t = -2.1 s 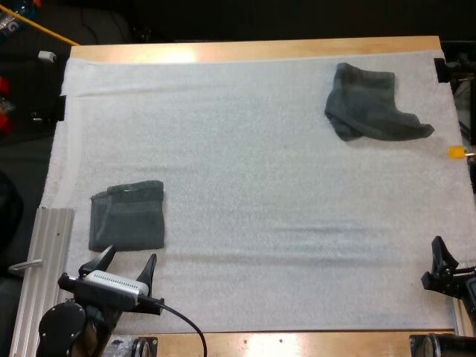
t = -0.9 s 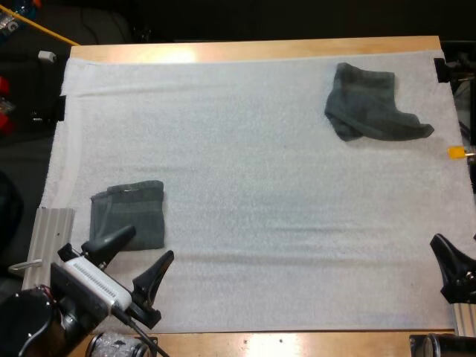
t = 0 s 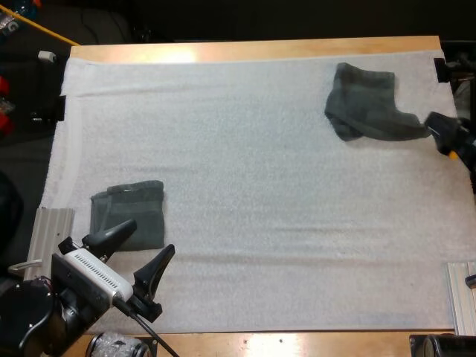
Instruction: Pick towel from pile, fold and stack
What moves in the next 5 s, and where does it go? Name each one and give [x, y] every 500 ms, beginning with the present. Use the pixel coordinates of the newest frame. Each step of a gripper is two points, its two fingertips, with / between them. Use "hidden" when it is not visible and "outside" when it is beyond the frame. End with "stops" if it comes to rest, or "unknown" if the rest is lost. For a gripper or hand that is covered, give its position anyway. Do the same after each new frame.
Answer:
dark gray towel: [369, 106] [369, 106] [369, 106] [369, 106] [369, 106] [369, 106] [369, 106] [369, 106] [369, 106] [370, 107] [356, 107]
robot's left gripper: [155, 252]/[142, 222] [155, 253]/[142, 223] [156, 264]/[145, 231] [156, 264]/[145, 231] [156, 264]/[145, 231] [156, 264]/[145, 231] [156, 264]/[145, 231] [156, 264]/[145, 231] [156, 264]/[145, 231] [159, 265]/[150, 232] [159, 265]/[150, 232]
robot's right gripper: [440, 142]/[458, 99] [381, 125]/[391, 86] [373, 105]/[379, 68] [371, 125]/[372, 92] [369, 142]/[367, 112] [371, 129]/[371, 129] [363, 121]/[363, 121] [352, 122]/[341, 100] [353, 128]/[340, 104] [354, 123]/[352, 121] [343, 111]/[342, 109]

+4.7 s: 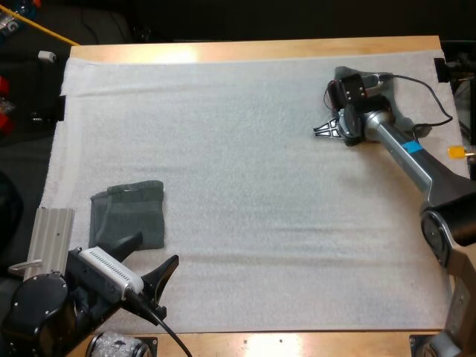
dark gray towel: [370, 108] [344, 107] [310, 141] [303, 220] [297, 243] [295, 248] [295, 248] [295, 246] [297, 224] [310, 204] [328, 187]
robot's left gripper: [159, 265]/[150, 232] [159, 265]/[150, 232] [159, 263]/[150, 231] [160, 264]/[150, 231] [164, 268]/[153, 234] [168, 278]/[159, 242] stops
robot's right gripper: [351, 124]/[350, 122] [338, 106]/[336, 104] [323, 142]/[321, 140] [303, 216]/[285, 199] [301, 223]/[274, 198] [329, 221]/[312, 196] [310, 228]/[298, 206] [304, 227]/[302, 222] [303, 185]/[302, 185] [323, 140]/[323, 140] [361, 122]/[361, 121]

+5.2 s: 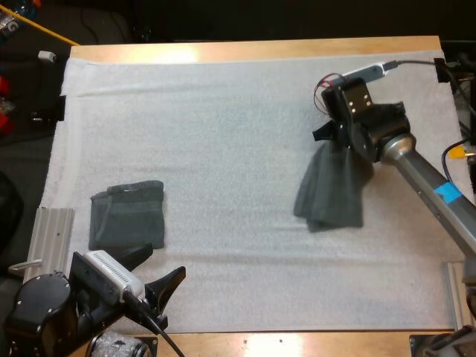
dark gray towel: [335, 180] [342, 169] [343, 167] [342, 167] [341, 168] [316, 179] [283, 199] [290, 206] [293, 209] stops
robot's left gripper: [168, 278]/[159, 242] [168, 278]/[159, 242] [168, 277]/[159, 242] [168, 277]/[159, 242] [168, 277]/[159, 242] [168, 277]/[159, 242] [168, 277]/[159, 242] [168, 277]/[159, 242] [168, 277]/[159, 242] [168, 278]/[159, 243] [166, 301]/[161, 263]
robot's right gripper: [362, 109]/[362, 109] [374, 129]/[357, 107] [324, 178]/[309, 158] [315, 204]/[300, 186] [312, 199]/[309, 196] [293, 189]/[292, 187] [276, 177]/[274, 175] [334, 194]/[317, 175] [343, 208]/[320, 183] [365, 228]/[351, 199] [356, 217]/[357, 200]

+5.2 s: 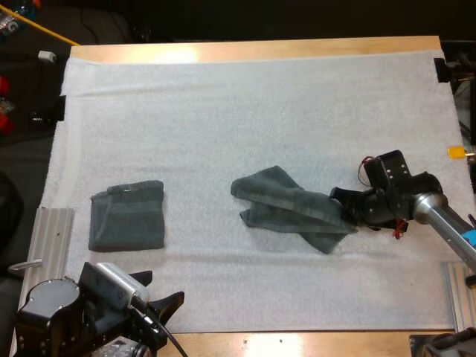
dark gray towel: [293, 209] [293, 209] [292, 205] [294, 182] [303, 131] [279, 147] [250, 183] [238, 200] [235, 212] [230, 224] [230, 224]
robot's right gripper: [352, 222]/[353, 206] [355, 230]/[356, 205] [343, 207]/[344, 205] [329, 137]/[329, 136] [317, 64]/[318, 63] [294, 87]/[294, 86] [232, 157]/[231, 156] [228, 221]/[227, 220] [237, 273]/[219, 237] [283, 202]/[278, 167] [278, 181]/[277, 159]

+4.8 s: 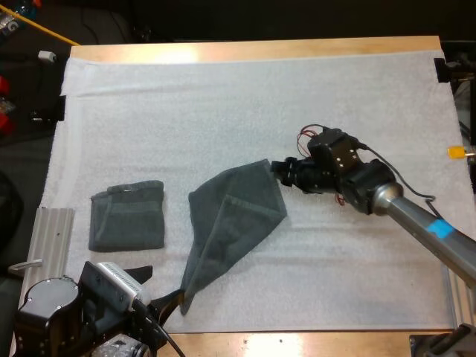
dark gray towel: [230, 224] [230, 224] [230, 224] [230, 224] [231, 225] [255, 218] [269, 215] stops
robot's left gripper: [165, 300]/[161, 263] [165, 301]/[161, 264] [165, 302]/[161, 265] [165, 303]/[161, 266] [165, 303]/[161, 266] [165, 300]/[161, 263] [175, 260]/[172, 223] [194, 224]/[195, 189] [206, 208]/[208, 175] [226, 197]/[231, 168] [223, 189]/[229, 166]
robot's right gripper: [287, 184]/[286, 158] [272, 178]/[270, 157] [272, 169]/[266, 149] [270, 171]/[265, 161] [268, 175]/[268, 175] [336, 170]/[336, 169] [341, 172]/[341, 172] [370, 168]/[357, 144] [363, 155]/[357, 133] [368, 188]/[363, 170] [366, 184]/[360, 166]

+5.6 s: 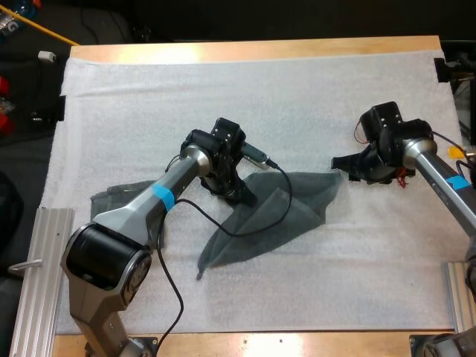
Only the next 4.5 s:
dark gray towel: [269, 215] [269, 215] [268, 213] [268, 208] [270, 190] [276, 166] [274, 227] [257, 231] [252, 210] [251, 211]
robot's left gripper: [226, 197]/[232, 181] [228, 191]/[229, 188] [228, 183]/[229, 181] [226, 186]/[227, 183] [216, 157]/[218, 153] [187, 156]/[188, 152] [171, 202]/[171, 198] [186, 177]/[187, 174] [193, 148]/[193, 145] [189, 142]/[193, 110]
robot's right gripper: [365, 183]/[360, 164] [356, 171]/[353, 152] [338, 183]/[334, 164] [333, 172]/[332, 171] [348, 126]/[348, 126] [359, 142]/[359, 142] [367, 202]/[367, 201] [337, 197]/[337, 197] [327, 159]/[327, 158] [330, 144]/[326, 114]

